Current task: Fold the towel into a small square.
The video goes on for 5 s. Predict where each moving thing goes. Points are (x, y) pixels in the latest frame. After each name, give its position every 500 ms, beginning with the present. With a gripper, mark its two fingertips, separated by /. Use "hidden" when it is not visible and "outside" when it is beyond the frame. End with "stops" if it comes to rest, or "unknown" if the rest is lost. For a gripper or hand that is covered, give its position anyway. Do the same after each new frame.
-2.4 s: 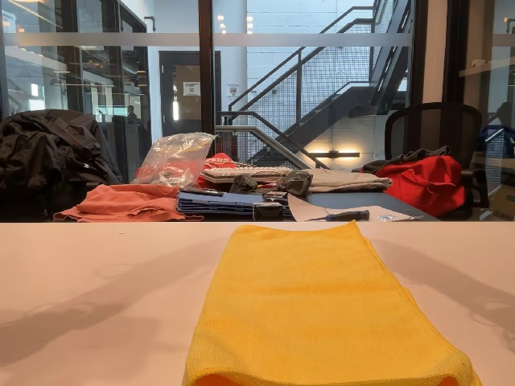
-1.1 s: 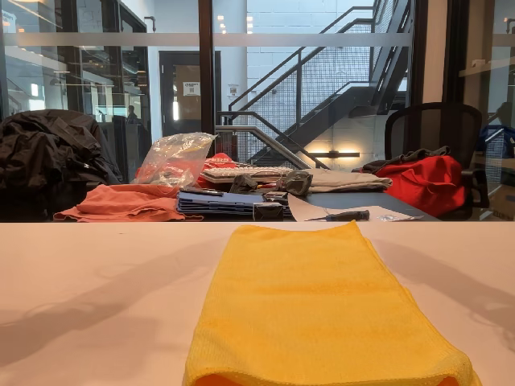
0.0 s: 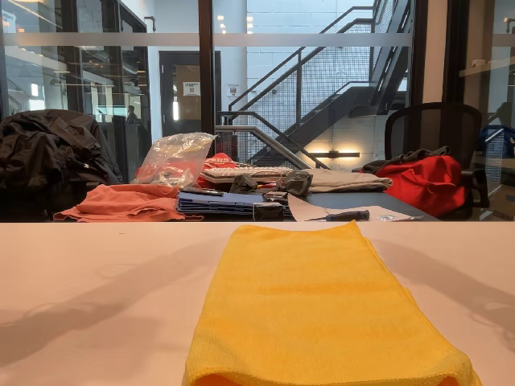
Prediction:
yellow towel: (315, 312) (315, 312) (315, 312) (315, 312) (315, 312) (315, 312) (315, 312) (315, 312) (312, 313) (304, 319) (303, 308)
left gripper: outside outside outside outside outside outside (121, 84)/(100, 97) (108, 72)/(86, 86) (101, 66)/(80, 80) (97, 59)/(75, 73) (84, 50)/(62, 65)
right gripper: outside outside outside outside outside outside (412, 137)/(425, 147) (459, 286)/(491, 284) (422, 365)/(482, 361) (412, 384)/(451, 384) (397, 313)/(417, 318)

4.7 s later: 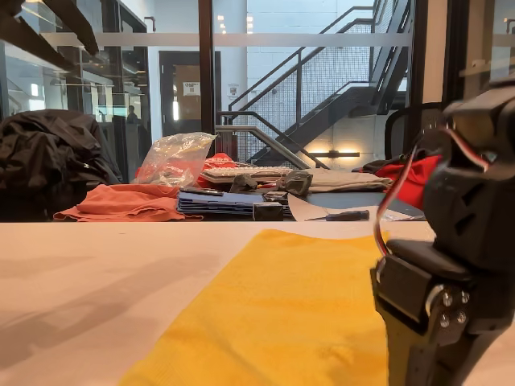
yellow towel: (301, 322) (305, 299) (323, 275) (343, 264) (338, 271) (338, 271) (338, 272) (338, 274) (325, 244) (318, 265) (318, 265)
left gripper: (95, 54)/(72, 68) (76, 48)/(55, 63) (69, 50)/(49, 65) (80, 53)/(54, 72) (86, 46)/(54, 71) (84, 42)/(51, 67) (78, 33)/(45, 60) stops
right gripper: (412, 384)/(435, 384) (387, 264)/(405, 272) (390, 182)/(402, 196) (424, 140)/(441, 164) (404, 109)/(442, 148) (337, 158)/(383, 190) (297, 223)/(334, 244) (295, 243)/(316, 257) (299, 155)/(306, 160) (289, 90)/(324, 154) (332, 145)/(387, 190)

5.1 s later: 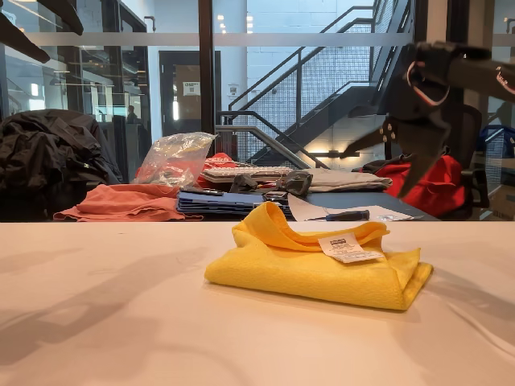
yellow towel: (318, 265) (318, 265) (318, 265) (318, 264) (318, 265) (324, 255) (312, 241) (306, 228) (279, 264) (303, 267) (322, 268)
left gripper: (81, 34)/(48, 61) (83, 35)/(50, 63) (83, 35)/(50, 63) (82, 37)/(49, 64) (80, 36)/(47, 64) (81, 35)/(48, 63) (80, 34)/(46, 61) (80, 35)/(47, 63) (80, 35)/(47, 63) (84, 44)/(51, 69) (89, 51)/(56, 76)
right gripper: (341, 156)/(400, 197) (363, 190)/(393, 212) (344, 214)/(374, 240) (357, 222)/(379, 240) (366, 232)/(371, 242) (348, 181)/(352, 191) (321, 138)/(324, 150) (315, 102)/(319, 113) (288, 122)/(299, 133) (308, 121)/(315, 133) (346, 136)/(352, 147)

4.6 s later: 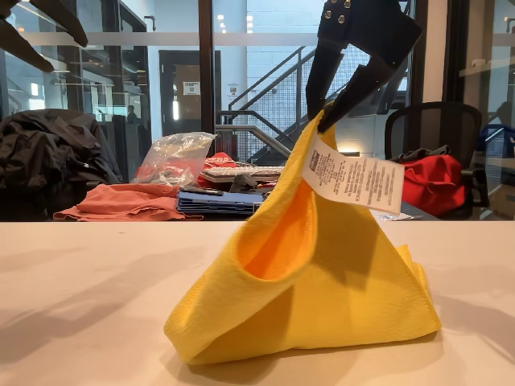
yellow towel: (310, 265) (326, 269) (341, 272) (346, 276) (342, 281) (339, 285) (337, 288) (337, 289) (336, 283) (335, 273) (327, 254)
left gripper: (85, 46)/(52, 71) (90, 53)/(56, 77) (95, 60)/(60, 83) (98, 63)/(63, 86) (100, 62)/(64, 86) (101, 62)/(65, 85) stops
right gripper: (314, 120)/(320, 132) (354, 140)/(360, 151) (394, 159)/(399, 170) (407, 169)/(417, 182) (402, 172)/(421, 190) (398, 174)/(426, 197) (388, 207)/(424, 232) (376, 260)/(419, 285) (366, 238)/(393, 252) (351, 191)/(360, 194) (316, 132)/(328, 144)

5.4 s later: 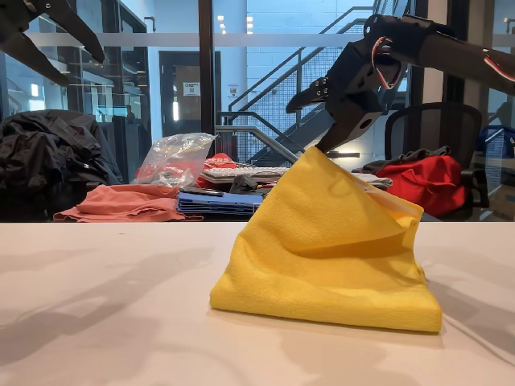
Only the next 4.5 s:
yellow towel: (323, 257) (320, 257) (316, 257) (312, 257) (314, 263) (315, 268) (317, 273) stops
right gripper: (287, 111)/(317, 150) (284, 126)/(315, 153) (280, 141)/(314, 155) (277, 156)/(312, 157) (303, 161)/(338, 167) (328, 166)/(363, 177) (354, 170)/(389, 187) (344, 192)/(374, 208) (339, 214)/(370, 225) (349, 233)/(379, 240)

